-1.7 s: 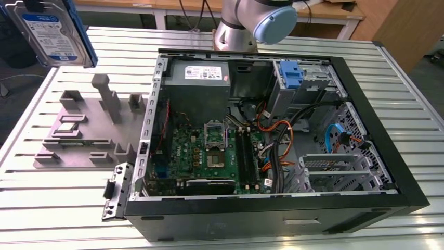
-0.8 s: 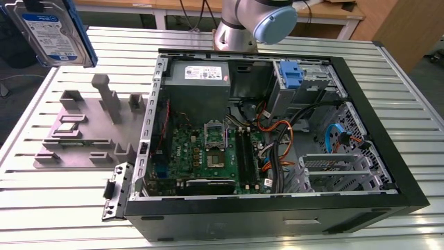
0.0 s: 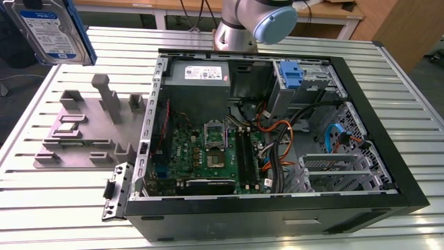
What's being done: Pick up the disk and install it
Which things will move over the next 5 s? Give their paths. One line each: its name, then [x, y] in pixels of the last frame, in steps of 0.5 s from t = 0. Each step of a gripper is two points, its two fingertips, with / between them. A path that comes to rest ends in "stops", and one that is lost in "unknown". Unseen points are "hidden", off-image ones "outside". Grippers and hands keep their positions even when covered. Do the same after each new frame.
hard drive in blue caddy: [44, 22] [44, 21] [43, 20] [43, 19] [43, 19] [43, 18] [42, 16] [41, 15] [40, 13] [39, 11] [38, 8]
gripper: [42, 1]/[36, 9] outside/[35, 7] outside/[34, 5] outside/[33, 4] outside/[33, 4] outside/[32, 3] outside/[32, 1] outside/[32, 1] outside outside outside

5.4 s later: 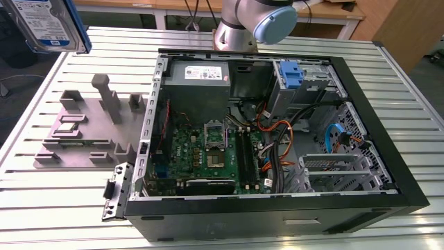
hard drive in blue caddy: [37, 6] [37, 7] [37, 8] [37, 8] [40, 9] [49, 9] [58, 10] [63, 10] [68, 10] [72, 10] [72, 9]

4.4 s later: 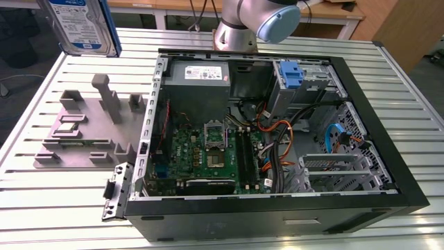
hard drive in blue caddy: [72, 10] [72, 9] [72, 7] [73, 6] [75, 6] [80, 7] [87, 7] [94, 7] [102, 8] [109, 9] [110, 10]

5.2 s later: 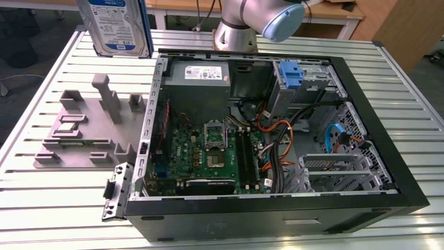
hard drive in blue caddy: [111, 11] [110, 13] [116, 14] [124, 15] [136, 15] [150, 16] [164, 16] [178, 17] [191, 17] [204, 18] [219, 19]
gripper: outside outside outside outside outside outside/[151, 0] outside/[166, 1] outside/[180, 2] outside/[194, 3] outside/[208, 4] outside/[222, 4]

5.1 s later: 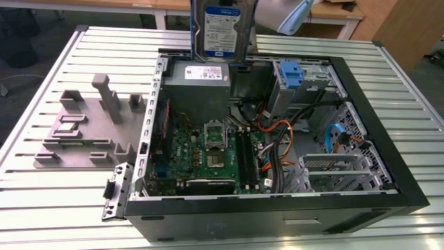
hard drive in blue caddy: [222, 19] [232, 20] [241, 21] [246, 22] [248, 25] [250, 29] [251, 33] [252, 36] [253, 38] stops
gripper: outside/[225, 5] outside/[238, 5] outside/[246, 6] outside/[249, 7] [251, 2]/[252, 10] [252, 6]/[253, 14] [254, 9]/[255, 18] [255, 13]/[256, 22] [256, 16]/[257, 25] stops

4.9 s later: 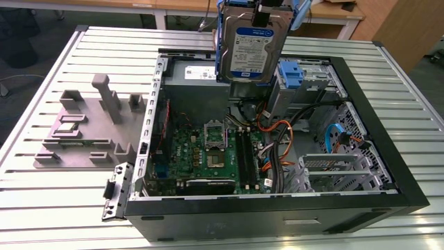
hard drive in blue caddy: [253, 40] [254, 41] [254, 44] [256, 48] [257, 52] [258, 56] [258, 59] stops
gripper: [256, 16]/[257, 25] [256, 18]/[258, 27] [257, 21]/[259, 30] [258, 24]/[260, 34] [259, 28]/[261, 38] [260, 32]/[262, 43] [261, 35]/[263, 46] stops

